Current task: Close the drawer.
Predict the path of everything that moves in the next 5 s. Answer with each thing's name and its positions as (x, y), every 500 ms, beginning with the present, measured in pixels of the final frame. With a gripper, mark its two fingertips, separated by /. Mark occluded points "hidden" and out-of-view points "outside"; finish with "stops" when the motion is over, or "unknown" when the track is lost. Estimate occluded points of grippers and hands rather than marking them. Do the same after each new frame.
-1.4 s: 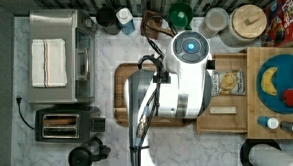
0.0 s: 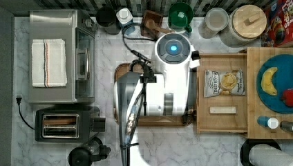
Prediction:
wooden drawer with black handle: (222, 92) (222, 92) (222, 92) (222, 92) (222, 92) (223, 92) (226, 92) (230, 92) (240, 92) (254, 92) (262, 92)
bag of potato chips: (224, 83) (224, 83) (224, 83) (224, 83) (224, 83) (226, 83) (229, 83) (233, 83) (243, 83) hidden hidden
pale rectangular stick: (223, 110) (223, 110) (223, 110) (223, 110) (223, 110) (225, 110) (228, 110) (231, 110) (241, 110) hidden hidden
gripper: (174, 81)/(153, 71) (155, 81)/(143, 80) (150, 88)/(146, 89) (155, 90)/(151, 90) (164, 90)/(161, 90) (172, 92)/(169, 92) (183, 92)/(179, 93) (190, 92)/(187, 92) (202, 87)/(198, 88) (220, 86)/(217, 87) (233, 87)/(229, 88)

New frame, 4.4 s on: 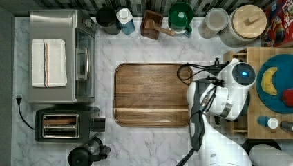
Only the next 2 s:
wooden drawer with black handle: (252, 92) (260, 92) (265, 92) stops
gripper: (216, 86)/(213, 87) (232, 87)/(228, 88) stops

